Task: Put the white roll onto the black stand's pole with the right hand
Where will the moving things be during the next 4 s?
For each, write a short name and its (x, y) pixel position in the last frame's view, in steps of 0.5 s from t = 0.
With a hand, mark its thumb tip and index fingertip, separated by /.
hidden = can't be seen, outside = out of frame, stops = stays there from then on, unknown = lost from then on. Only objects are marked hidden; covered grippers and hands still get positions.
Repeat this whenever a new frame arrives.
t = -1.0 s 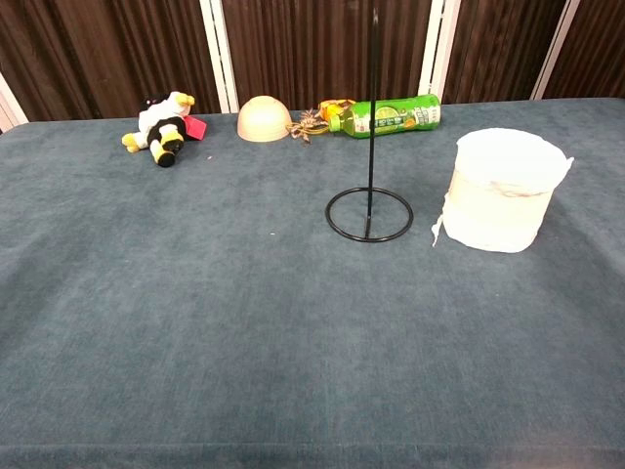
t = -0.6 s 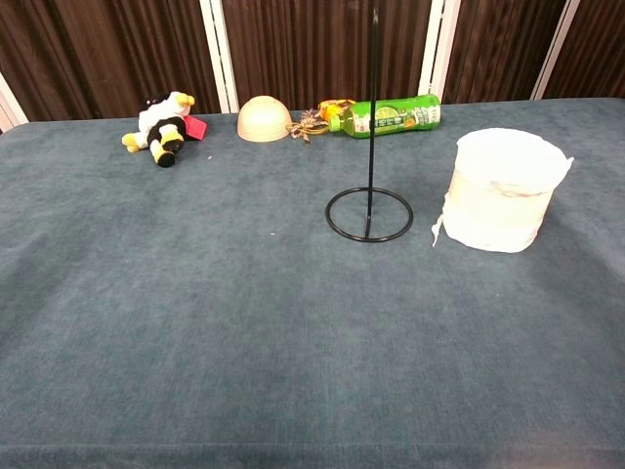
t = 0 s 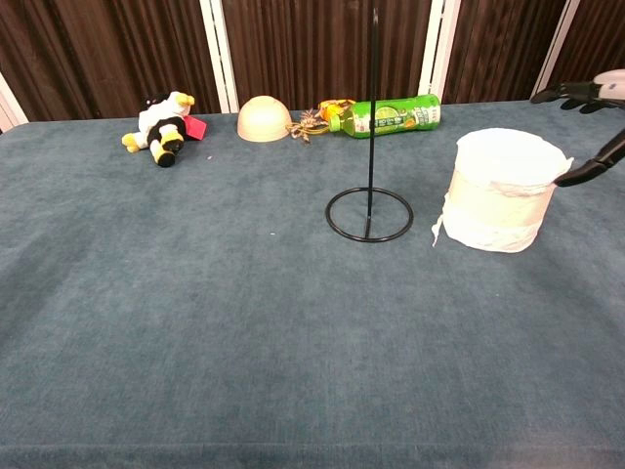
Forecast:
white paper roll: (502, 190) (499, 190) (502, 178) (472, 64) (417, 8) (376, 11) (377, 31) (374, 98) (364, 179)
right five-fingered robot hand: (556, 182)/(531, 100) (527, 200)/(506, 127) (527, 182)/(517, 117) (519, 114)/(527, 47) outside outside outside (436, 16)/(427, 0) (467, 17)/(454, 0)

